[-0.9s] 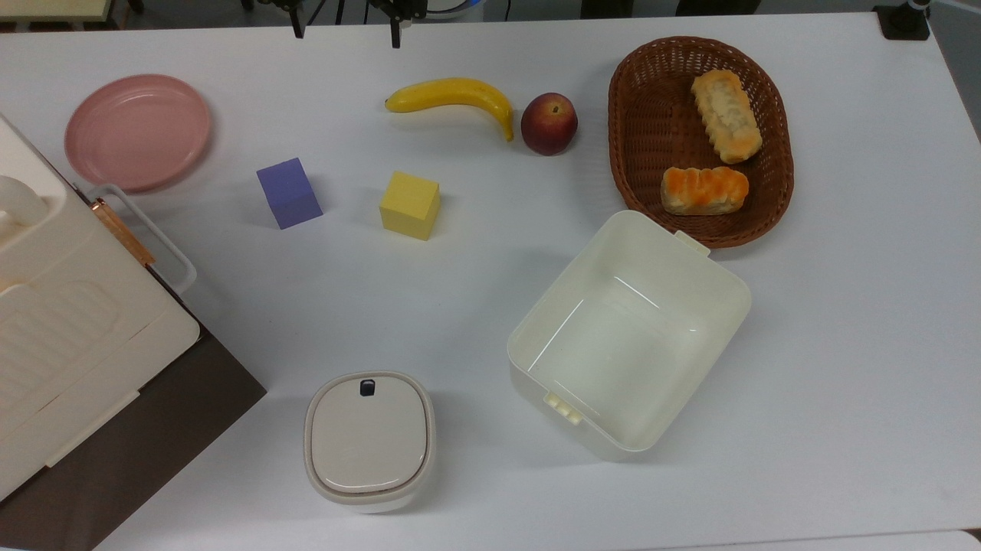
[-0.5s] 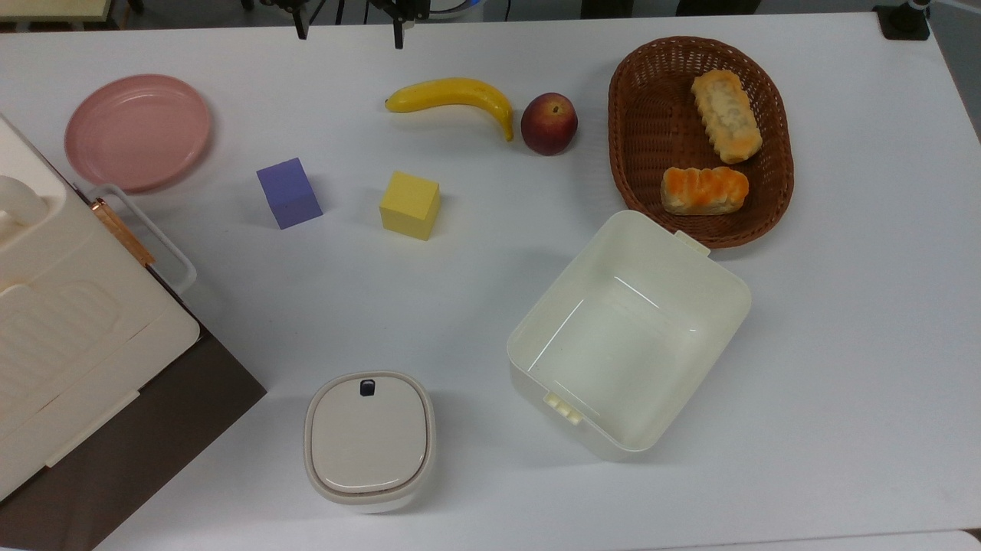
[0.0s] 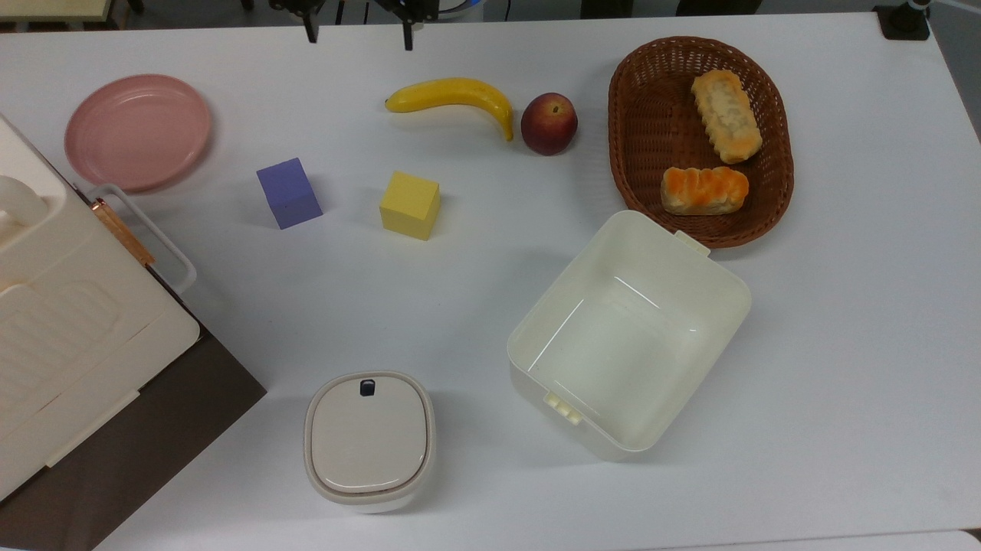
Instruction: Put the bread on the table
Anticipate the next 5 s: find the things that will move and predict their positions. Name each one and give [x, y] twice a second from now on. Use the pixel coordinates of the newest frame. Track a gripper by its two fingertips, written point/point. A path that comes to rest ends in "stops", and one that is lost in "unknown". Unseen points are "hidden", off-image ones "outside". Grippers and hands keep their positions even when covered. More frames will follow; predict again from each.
orange-topped bread roll: [704, 190] [704, 190] [704, 190] [704, 190] [704, 190] [704, 190] [704, 190] [706, 190] [730, 156] [708, 132] [572, 165]
gripper: [318, 34]/[406, 42] [424, 59]/[508, 54] [539, 54]/[616, 40] [642, 77]/[707, 56] [667, 135]/[712, 95] [675, 179]/[703, 131] [674, 205]/[694, 158] [666, 209]/[675, 180] [700, 181]/[708, 153] [668, 146]/[684, 118] [515, 157]/[546, 133]

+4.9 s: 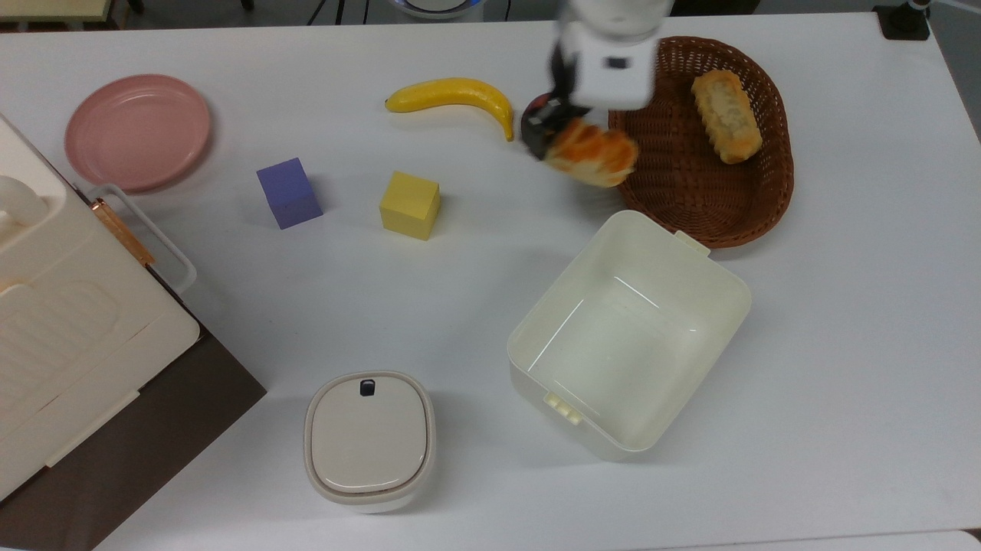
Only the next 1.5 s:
orange-topped bread roll: [589, 152] [496, 224] [446, 279] [438, 293]
gripper: [544, 152]/[573, 127] [438, 167]/[489, 139] [413, 162]/[476, 131] [342, 75]/[421, 58]

